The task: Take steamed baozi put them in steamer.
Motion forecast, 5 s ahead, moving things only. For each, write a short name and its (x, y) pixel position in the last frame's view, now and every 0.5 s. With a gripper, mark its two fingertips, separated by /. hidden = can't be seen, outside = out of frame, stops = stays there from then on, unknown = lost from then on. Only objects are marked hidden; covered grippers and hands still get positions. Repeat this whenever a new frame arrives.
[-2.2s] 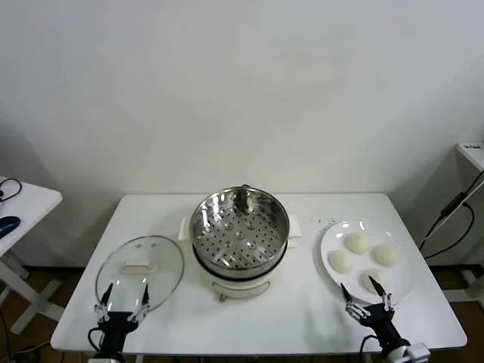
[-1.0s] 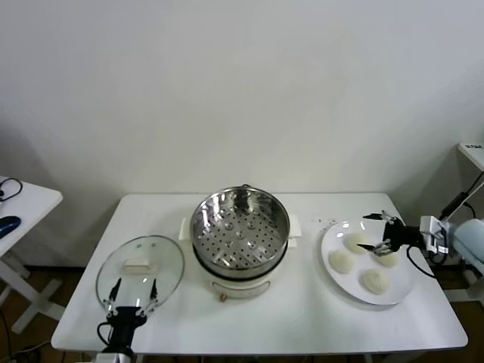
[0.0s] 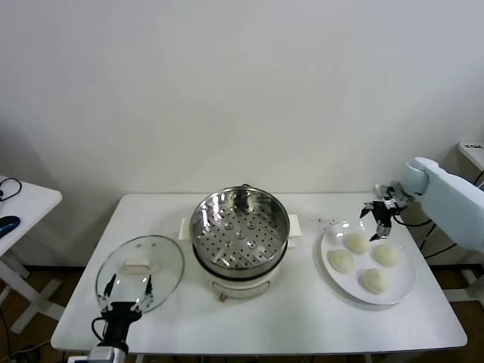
white baozi: (358, 243) (358, 243) (358, 243) (356, 243) (355, 238) (333, 200) (283, 190) (252, 202) (237, 213) (239, 217) (242, 217)
robot's right gripper: (361, 223)/(370, 247) (357, 233)/(366, 256) (355, 234)/(364, 258) (355, 236)/(362, 255) (351, 225)/(358, 244) (314, 186)/(330, 203) (259, 186)/(282, 195) (228, 205)/(250, 208) (225, 213)/(247, 214) (227, 217)/(249, 218) (228, 218)/(254, 220)

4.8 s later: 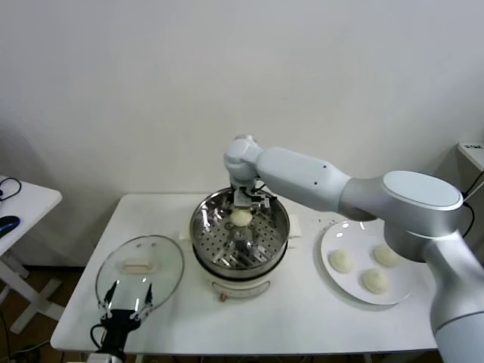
white baozi: (341, 261) (341, 261) (341, 261) (341, 261) (341, 261) (341, 261) (341, 261) (342, 261) (339, 260) (322, 232) (300, 198)
robot's right gripper: (230, 216)/(252, 218) (227, 217)/(255, 218) (246, 197)/(274, 203) (302, 192)/(323, 215) (339, 223)/(352, 249) (341, 244)/(351, 270) (339, 249)/(348, 275) (339, 251)/(347, 276) (338, 251)/(345, 273) (333, 224)/(339, 245) (304, 181)/(307, 202)

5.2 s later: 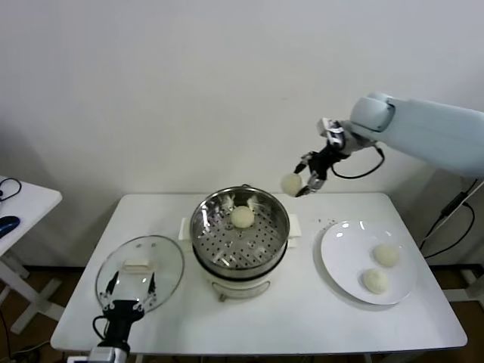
white baozi: (292, 185) (250, 205) (217, 223) (218, 234) (218, 238) stops
robot's right gripper: (282, 177)/(286, 198) (229, 195)/(233, 216) (216, 220)/(220, 242) (217, 229)/(222, 250) (217, 228)/(224, 253) (234, 211)/(243, 237) (308, 210)/(322, 237) (357, 237)/(372, 265) (369, 260)/(384, 288) (372, 271)/(387, 299) (369, 271)/(383, 297)

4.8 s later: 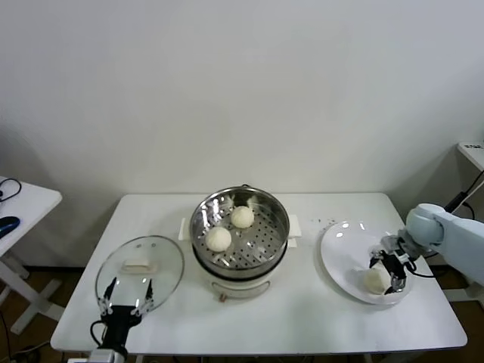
white baozi: (375, 281) (372, 274) (364, 256) (328, 210) (282, 214) (253, 238) (244, 254) stops
robot's left gripper: (113, 283)/(147, 285) (113, 283)/(147, 284) (114, 281)/(148, 283) (116, 281)/(150, 282) (114, 281)/(149, 282) (115, 281)/(149, 283) (116, 282)/(150, 284) (116, 282)/(150, 284) (116, 282)/(150, 283) (116, 279)/(150, 280) (121, 272)/(155, 275)
robot's right gripper: (370, 270)/(384, 298) (369, 271)/(381, 295) (356, 248)/(369, 270) (313, 197)/(333, 216) (263, 212)/(288, 221) (235, 245)/(260, 246) (230, 259)/(255, 258) (228, 264)/(255, 261) (227, 256)/(258, 252) (247, 218)/(278, 224) (317, 194)/(338, 218)

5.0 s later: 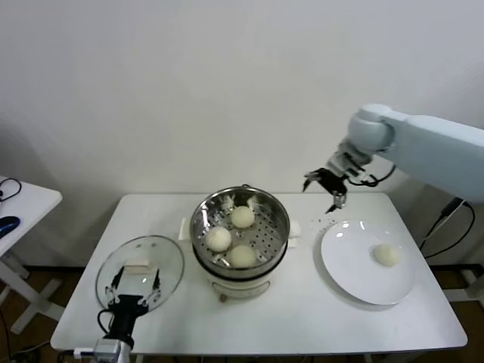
white baozi: (386, 255) (386, 255) (386, 255) (386, 255) (386, 255) (385, 254) (380, 242) (348, 204) (296, 182) (262, 204) (264, 218)
robot's left gripper: (121, 273)/(154, 275) (121, 273)/(155, 275) (122, 272)/(156, 275) (121, 273)/(155, 276) (121, 273)/(155, 276) (120, 274)/(154, 276) (121, 273)/(155, 275) (126, 270)/(160, 272) (134, 266)/(168, 269) stops
robot's right gripper: (312, 194)/(333, 217) (369, 216)/(385, 241) (386, 237)/(401, 262) (384, 243)/(397, 268) (380, 246)/(393, 270) (381, 248)/(392, 270) (378, 239)/(388, 259) (340, 190)/(345, 209) (286, 176)/(288, 195) (263, 202)/(264, 221) (264, 218)/(265, 237)

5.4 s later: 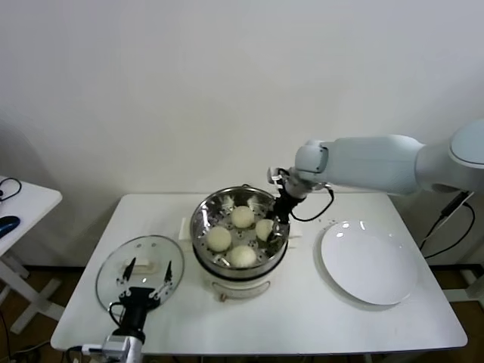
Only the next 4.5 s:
robot's left gripper: (133, 264)/(167, 266) (133, 263)/(167, 266) (133, 262)/(167, 265) (130, 258)/(164, 261) (132, 252)/(167, 258) (132, 251)/(167, 256) (121, 251)/(157, 256) (110, 251)/(139, 263) (125, 255)/(137, 273) (133, 253)/(137, 272)
robot's right gripper: (265, 225)/(267, 245) (266, 225)/(268, 247) (263, 221)/(265, 245) (262, 201)/(262, 226) (280, 187)/(274, 214) (297, 185)/(281, 209) (356, 189)/(329, 204) (379, 225)/(350, 234) (387, 231)/(357, 239) (390, 236)/(360, 242)

